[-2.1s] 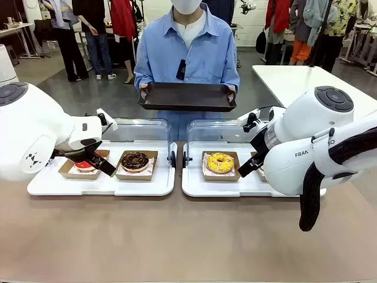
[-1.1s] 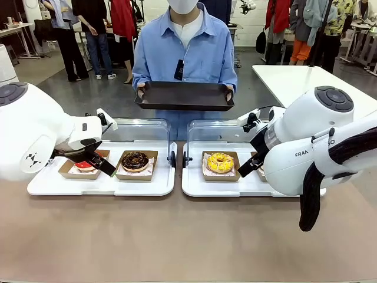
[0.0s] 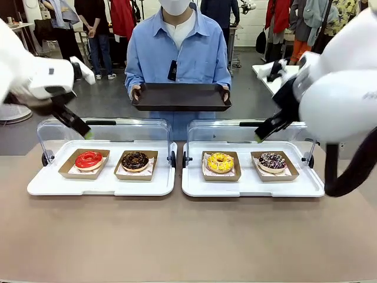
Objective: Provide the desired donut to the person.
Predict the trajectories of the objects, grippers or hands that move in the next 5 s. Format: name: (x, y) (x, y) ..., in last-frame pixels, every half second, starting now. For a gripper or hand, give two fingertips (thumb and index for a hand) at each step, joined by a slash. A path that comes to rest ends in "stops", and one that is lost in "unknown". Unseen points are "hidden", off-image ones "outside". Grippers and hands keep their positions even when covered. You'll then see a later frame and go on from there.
hand on the right: (223, 87)/(225, 100) (227, 87)/(229, 100) (229, 87)/(231, 101) (229, 87)/(231, 101) (229, 86)/(231, 100) (228, 86)/(230, 99) (226, 85)/(229, 98) (224, 84)/(227, 97) (228, 84)/(233, 98) (232, 71)/(230, 67) (229, 81)/(225, 83)
robot's left gripper: (91, 139)/(71, 124) (73, 112)/(53, 95) (73, 112)/(53, 95) (70, 115)/(55, 99) (46, 118)/(42, 102) (17, 120)/(18, 107) outside stops
robot's right gripper: (279, 129)/(256, 141) (301, 100)/(275, 113) (301, 103)/(275, 116) (296, 109)/(286, 122) (330, 119)/(338, 133) (365, 117)/outside outside stops

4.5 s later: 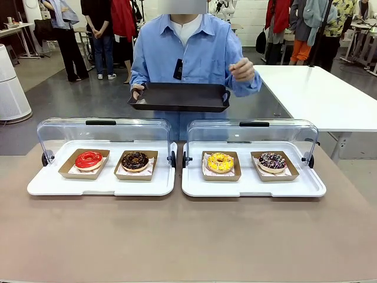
black serving tray: (179, 98) (176, 97) (173, 97) (171, 96) (170, 97) (171, 97) (173, 97) (176, 96) stops
hand on the left: (144, 88)/(137, 99) (141, 88)/(135, 99) (138, 88)/(132, 99) (136, 88)/(130, 99) (135, 89)/(129, 100) (136, 89)/(130, 100) (140, 87)/(133, 98) (143, 86)/(136, 97) stops
hand on the right: (232, 71)/(230, 67) (229, 81)/(225, 83) (226, 90)/(220, 100) (224, 97)/(215, 113) (223, 97)/(215, 112) (224, 95)/(215, 111) (226, 94)/(217, 110) stops
robot's right gripper: outside outside outside outside outside (337, 122)/(354, 135) (287, 135)/(297, 150) (268, 141)/(273, 157) (267, 142)/(272, 159) (267, 142)/(272, 158) (252, 147)/(256, 164)

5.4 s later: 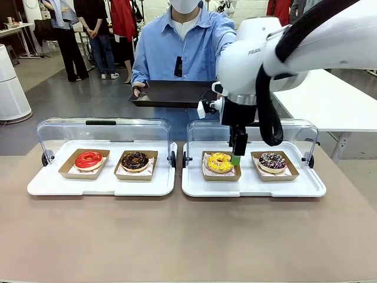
hand on the right: (227, 93)/(219, 109) (227, 93)/(219, 109) (227, 93)/(219, 109) (228, 93)/(219, 109) (228, 93)/(220, 109) (230, 93)/(222, 109) (235, 90)/(230, 104) (237, 74)/(242, 83) outside outside outside
robot's right gripper: (232, 147)/(234, 164) (216, 156)/(217, 172) (215, 157)/(216, 173) (212, 159)/(214, 175) (205, 167)/(206, 185) (209, 168)/(209, 185) (209, 169)/(209, 186) (207, 168)/(207, 185) (207, 176)/(208, 182) (208, 178)/(208, 181) (208, 180)/(208, 180)

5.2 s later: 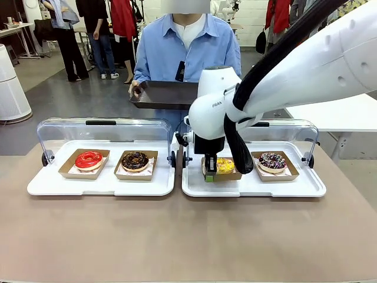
yellow donut in cardboard box: (221, 169) (226, 159) (219, 139) (213, 119) (213, 101) (213, 89) (213, 89) (213, 89) (213, 88) (215, 86) (218, 90)
black serving tray: (180, 96) (181, 96) (181, 95) (180, 94) (178, 104) (177, 109) (177, 110) (177, 111) (178, 110) stops
hand on the left: (139, 84)/(137, 96) (139, 84)/(138, 97) (136, 83)/(135, 96) (133, 81)/(133, 94) (126, 89)/(128, 101) (122, 94)/(125, 107) stops
hand on the right: outside outside outside (237, 87)/(236, 101) (237, 93)/(235, 107) (237, 96)/(235, 111) (237, 96)/(235, 111) (237, 97)/(235, 112) (238, 95)/(236, 111) (238, 95)/(236, 110) (240, 94)/(238, 109)
robot's right gripper: (209, 180)/(209, 180) (211, 167)/(211, 168) (200, 145)/(200, 146) (193, 124)/(193, 124) (196, 98)/(196, 98) (193, 94)/(193, 94) (193, 93)/(193, 93) (193, 93)/(193, 94) (193, 93)/(193, 94) (199, 92)/(199, 92) (210, 95)/(210, 96)

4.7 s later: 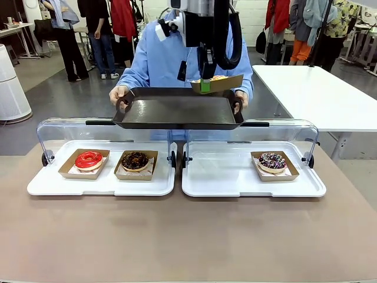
yellow donut in cardboard box: (217, 84) (219, 94) (219, 97) (218, 98) (216, 102) (215, 104) (214, 104) (214, 104) (214, 104) (213, 103) (211, 98)
black serving tray: (178, 109) (181, 108) (180, 108) (179, 108) (178, 108) (177, 108) (176, 108) (176, 108) (177, 108) (177, 106) (178, 101)
hand on the right: (238, 95)/(236, 110) (242, 93)/(239, 108) (239, 93)/(237, 108) (238, 92)/(237, 108) (237, 92)/(237, 107) (236, 93)/(237, 107) (234, 92)/(236, 106) (233, 92)/(235, 106) (233, 93)/(235, 107) (231, 92)/(234, 106) (229, 88)/(231, 101)
robot's right gripper: (206, 91)/(206, 91) (206, 99)/(206, 99) (204, 102)/(204, 102) (204, 101)/(203, 104) (204, 98)/(203, 105) (204, 96)/(202, 107) (205, 97)/(204, 107) (205, 96)/(204, 107) (205, 96)/(204, 107) (205, 96)/(204, 107) (204, 94)/(205, 104)

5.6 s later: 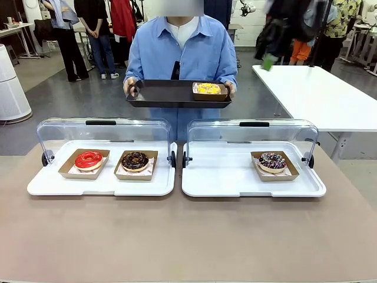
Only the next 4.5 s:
hand on the left: (131, 84)/(133, 95) (136, 86)/(137, 97) (142, 88)/(141, 99) (144, 88)/(141, 98) (143, 88)/(140, 98) (141, 90)/(139, 100) (141, 89)/(138, 99) (139, 89)/(137, 98) (136, 89)/(134, 98) (133, 90)/(131, 99)
hand on the right: (226, 84)/(228, 96) (226, 86)/(229, 98) (227, 88)/(230, 99) (227, 88)/(230, 100) (229, 89)/(230, 97) (228, 90)/(230, 98) (232, 88)/(230, 98) (267, 88)/(264, 95) (278, 91)/(277, 100) (273, 94)/(278, 111)
robot's right gripper: (264, 59)/(271, 69) (305, 71)/(315, 87) (330, 83)/(335, 98) (330, 82)/(334, 96) (336, 90)/(344, 102) (352, 99)/(363, 113) stops

